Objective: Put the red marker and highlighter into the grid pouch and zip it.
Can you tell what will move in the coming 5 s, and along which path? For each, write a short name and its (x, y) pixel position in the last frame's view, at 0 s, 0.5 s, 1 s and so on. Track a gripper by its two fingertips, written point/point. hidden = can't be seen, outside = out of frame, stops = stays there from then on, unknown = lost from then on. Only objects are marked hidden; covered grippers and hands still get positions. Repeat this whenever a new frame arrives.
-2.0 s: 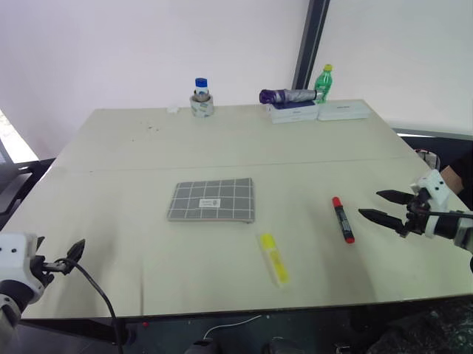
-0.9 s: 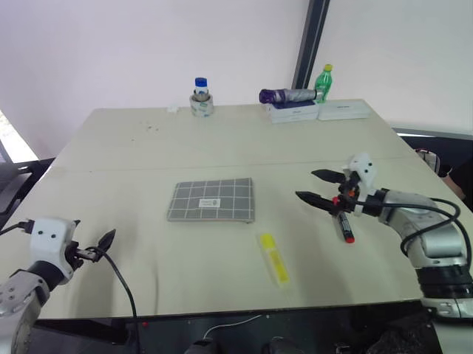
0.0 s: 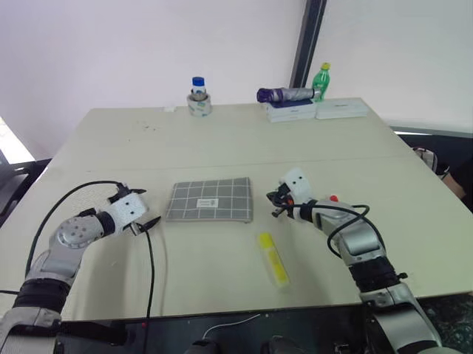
gray grid pouch: (211, 201) (213, 201) (213, 199) (214, 197) (219, 195) (215, 195) (211, 197) (208, 198) (204, 199) (200, 199) (201, 193)
left gripper: (146, 191)/(161, 217) (171, 190)/(176, 221) (178, 198)/(182, 218) (184, 206)/(187, 212) (192, 213)/(197, 217) (187, 214)/(201, 231) (154, 206)/(167, 226) (158, 206)/(164, 228) (177, 206)/(178, 230) (183, 209)/(181, 229) (178, 208)/(178, 218)
right gripper: (269, 193)/(266, 195) (256, 197)/(253, 199) (257, 195)/(254, 197) (258, 192)/(255, 194) (264, 187)/(262, 189) (266, 185)/(264, 187) (267, 177)/(264, 180) (259, 177)/(256, 180) (250, 183)/(247, 186) (246, 185)/(243, 188) (250, 176)/(248, 179)

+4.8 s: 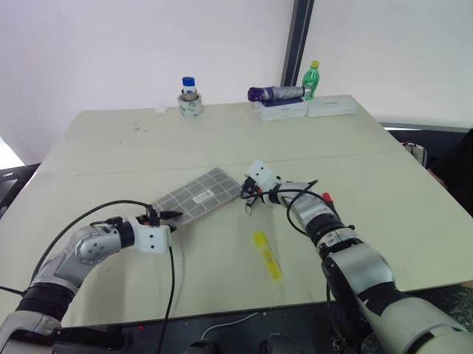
gray grid pouch: (198, 198) (205, 186) (208, 183) (211, 182) (218, 181) (225, 180) (240, 193) (239, 184) (235, 180) (235, 183) (237, 184)
yellow highlighter: (269, 258) (269, 258) (269, 258) (269, 258) (270, 257) (271, 257) (274, 258) (274, 259) (274, 259) (278, 258) (287, 232)
red and black marker: (336, 215) hidden hidden hidden hidden hidden (341, 217) hidden (344, 218) stops
left gripper: (183, 213)/(179, 226) (172, 199)/(176, 205) (176, 195)/(182, 199) (180, 192)/(188, 195) (189, 192)/(197, 195) (198, 192)/(205, 195) (206, 192)/(212, 195) (209, 193)/(216, 195) (206, 195)/(213, 197) (204, 198)/(210, 200) (204, 198)/(211, 201)
right gripper: (245, 184)/(242, 187) (259, 164)/(256, 167) (261, 162)/(252, 169) (264, 159)/(249, 170) (244, 173)/(235, 180) (225, 186)/(222, 189) (212, 202)/(209, 205) (224, 188)/(215, 209) (261, 210)/(248, 234) (279, 244)/(270, 257) (286, 227)/(281, 239)

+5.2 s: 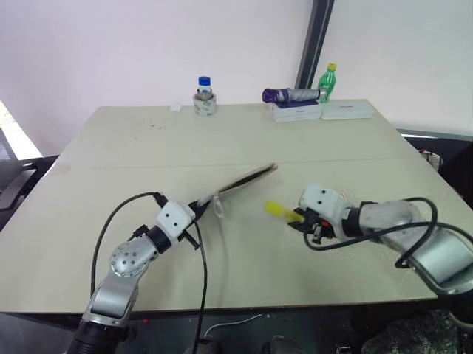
gray grid pouch: (237, 184) (244, 190) (246, 194) (248, 204) (252, 202) (248, 187) (248, 183) (250, 184) (256, 189) (262, 195) (263, 194)
yellow highlighter: (291, 215) (290, 198) (285, 203) (278, 211) (268, 205) (256, 186) (257, 181) (259, 181) (265, 186) hidden (265, 195)
red and black marker: (347, 219) (347, 219) (347, 219) (347, 219) (347, 219) (347, 219) (347, 220) (324, 190) (305, 198) (285, 203) hidden
left gripper: (205, 198)/(211, 201) (210, 202)/(217, 205) (215, 205)/(219, 210) (226, 214)/(223, 223) (224, 213)/(225, 219) (216, 199)/(222, 202) (217, 196)/(223, 199) (219, 195)/(225, 198) (224, 202)/(229, 206) (233, 209)/(235, 214) (236, 210)/(238, 216)
right gripper: (293, 210)/(287, 223) (293, 193)/(286, 204) (289, 199)/(282, 211) (286, 204)/(282, 220) (290, 189)/(283, 212) (341, 194)/(327, 213) (344, 209)/(338, 226) (329, 187)/(323, 195) (309, 195)/(306, 203) (282, 197)/(280, 205) (273, 179)/(268, 209)

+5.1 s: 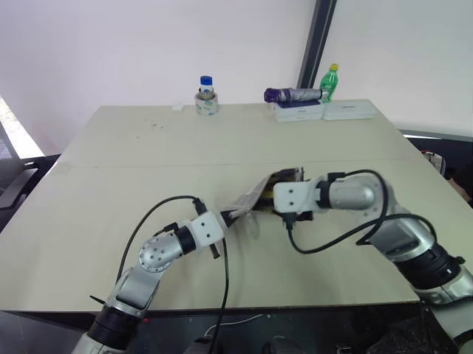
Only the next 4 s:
gray grid pouch: (263, 193) (268, 178) (271, 183) (264, 174) (256, 167) (259, 168) (257, 173) (243, 185) (243, 186)
left gripper: (236, 210)/(239, 216) (230, 184)/(237, 184) (231, 179)/(238, 179) (229, 179)/(235, 179) (226, 179)/(233, 179) (228, 180)/(235, 179) (225, 182)/(232, 182) (211, 192)/(219, 193) (210, 190)/(218, 196)
right gripper: (272, 175)/(267, 209) (273, 176)/(265, 206) (259, 177)/(240, 199) (267, 176)/(244, 193) (259, 177)/(238, 193) (251, 177)/(238, 186) (255, 173)/(251, 176) (300, 159)/(295, 163) (310, 162)/(291, 177)

